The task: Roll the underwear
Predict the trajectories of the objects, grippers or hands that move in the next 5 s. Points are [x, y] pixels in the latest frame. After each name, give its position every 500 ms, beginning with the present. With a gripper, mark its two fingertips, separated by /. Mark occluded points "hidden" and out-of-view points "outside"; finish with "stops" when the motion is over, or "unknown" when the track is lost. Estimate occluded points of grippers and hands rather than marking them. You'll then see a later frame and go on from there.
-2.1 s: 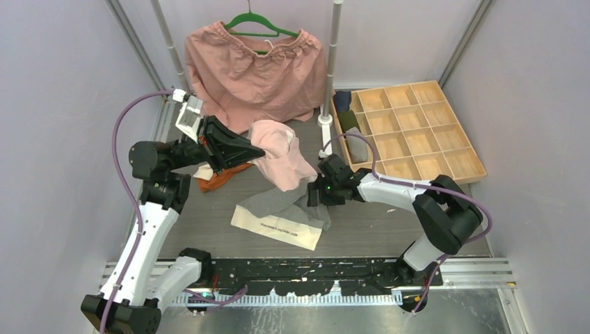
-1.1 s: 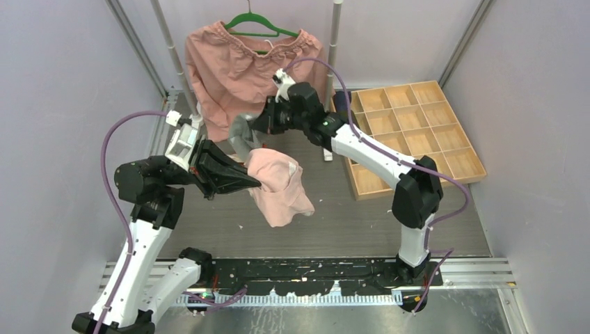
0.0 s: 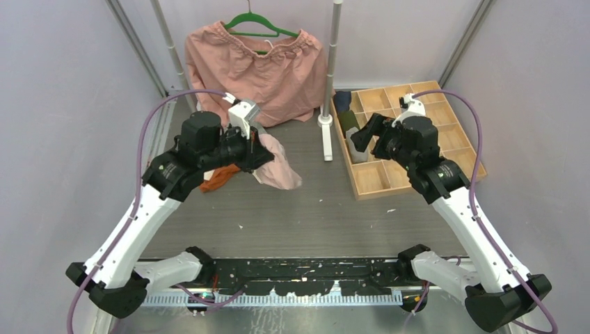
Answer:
pink underwear with cream waistband: [276, 165] [289, 204] [296, 209] [296, 209] [296, 209] [296, 203] [294, 186] [289, 185] [282, 197] [271, 205] [292, 226]
robot's left gripper: [274, 156]/[275, 156] [283, 193]/[306, 212] [257, 194]/[280, 195] [266, 208]/[281, 206] [273, 206]/[282, 205] [277, 205]/[277, 205] [270, 169]/[270, 169] [257, 159]/[258, 159] [248, 169]/[249, 169] [233, 173]/[233, 173] [274, 177]/[290, 180]
robot's right gripper: [352, 136]/[376, 140] [359, 155]/[384, 159] [331, 183]/[351, 185] [306, 194]/[326, 194] [291, 193]/[308, 190] [304, 192]/[304, 192] [325, 160]/[325, 160] [322, 167]/[323, 167] [319, 180]/[319, 180] [299, 202]/[299, 202] [338, 196]/[354, 196]

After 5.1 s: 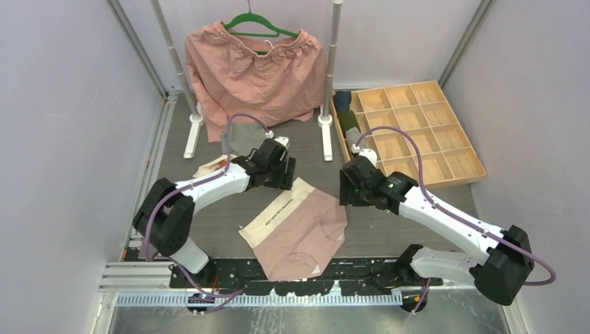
pink underwear with cream waistband: [295, 230] [295, 230] [297, 226] [299, 218] [301, 203] stops
robot's left gripper: [274, 180]/[292, 184] [257, 190]/[269, 190] [270, 213]/[271, 213] [274, 210]/[274, 209] [260, 200]/[261, 200] [236, 211]/[251, 204] [239, 223]/[252, 215] [248, 214]/[252, 211] [246, 216]/[246, 215] stops
robot's right gripper: [341, 199]/[359, 198] [323, 187]/[332, 185] [304, 195]/[307, 194] [303, 181]/[306, 180] [299, 166]/[304, 165] [294, 182]/[306, 177] [298, 207]/[311, 201] [306, 208]/[319, 202] [285, 232]/[299, 221] [273, 244]/[284, 234] [273, 249]/[280, 241]

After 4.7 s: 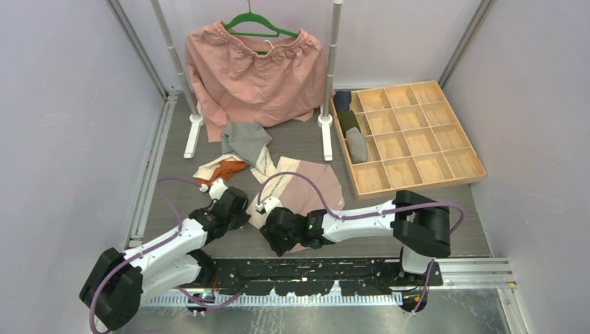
pink underwear with cream waistband: [298, 204] [295, 205] [292, 206] [285, 218] [278, 225] [285, 219] [288, 212] [289, 212] [289, 211] stops
robot's left gripper: [246, 216]/[246, 215] [246, 216]/[246, 215] [241, 218]/[242, 218] [229, 218]/[229, 217] [223, 214]/[223, 214] [242, 184]/[242, 183] [262, 171]/[262, 171] [267, 172]/[269, 171] [253, 179]/[268, 173] [266, 197]/[267, 196] [267, 192]/[268, 192]
robot's right gripper: [272, 248]/[283, 238] [275, 247]/[280, 242] [279, 246]/[279, 246] [261, 258]/[261, 258] [260, 253]/[260, 253] [285, 210]/[285, 210] [303, 194]/[303, 194] [308, 199]/[310, 198] [317, 200]/[325, 197] [302, 229]/[304, 228] [311, 244]/[314, 242]

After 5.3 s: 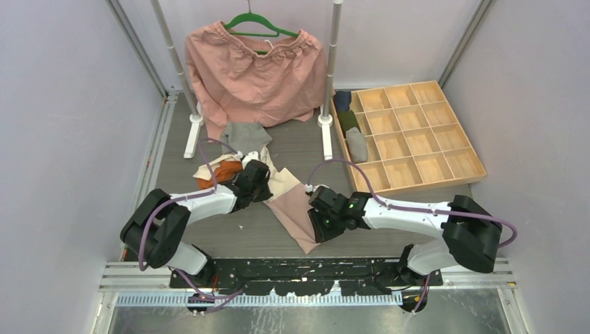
pink underwear with cream waistband: [295, 209] [290, 213] [285, 218] [288, 219] stops
robot's left gripper: [268, 193]/[269, 193] [252, 215]/[255, 214] [250, 213]/[254, 212] [253, 218]/[254, 217] [246, 213]/[253, 211] [246, 201]/[258, 197] [253, 193]/[264, 191] [256, 192]/[262, 192] [262, 195]/[266, 195] [263, 197]/[263, 197] [265, 193]/[266, 193]
robot's right gripper: [317, 240]/[324, 237] [307, 230]/[318, 226] [304, 244]/[309, 243] [315, 251]/[320, 249] [312, 232]/[328, 225] [313, 200]/[327, 195] [309, 199]/[322, 194] [309, 200]/[322, 196] [310, 202]/[323, 197] [308, 203]/[322, 198] [304, 201]/[315, 197]

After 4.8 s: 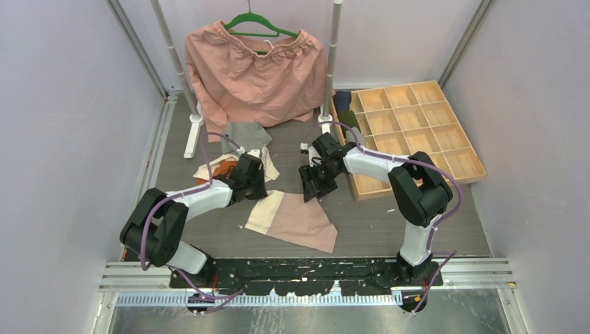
pink underwear with cream waistband: [292, 219] [292, 219] [295, 218] [304, 212] [310, 213] stops
robot's left gripper: [265, 193]/[266, 193] [265, 193]/[265, 193] [267, 191]/[267, 191] [280, 174]/[280, 174] [273, 183]/[274, 183] [278, 187]/[279, 187] [278, 178]/[285, 176] [275, 184]/[282, 182] [282, 190]/[285, 189] [280, 203]/[280, 203] [277, 204]/[278, 204]
robot's right gripper: [305, 201]/[317, 197] [303, 201]/[310, 198] [309, 199]/[309, 199] [314, 186]/[314, 185] [314, 203]/[314, 203] [312, 210]/[312, 210] [313, 209]/[313, 209] [329, 195]/[330, 194] [325, 190]/[338, 187] [326, 208]/[333, 206] [327, 224]/[334, 222]

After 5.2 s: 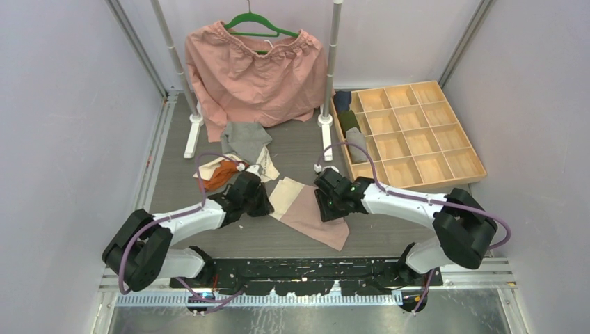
robot's left gripper: [272, 209]/[273, 208] [265, 216]/[265, 216] [260, 199]/[268, 198] [259, 201]/[271, 202] [264, 207]/[268, 207] [268, 224]/[268, 224] [254, 203]/[269, 201] [263, 187]/[277, 191] [265, 192]/[278, 197] [270, 197]/[278, 200] [277, 203]/[278, 204]
robot's right gripper: [322, 218]/[331, 216] [308, 198]/[317, 195] [315, 198]/[324, 196] [319, 203]/[329, 200] [321, 203]/[330, 200] [322, 203]/[332, 201] stops

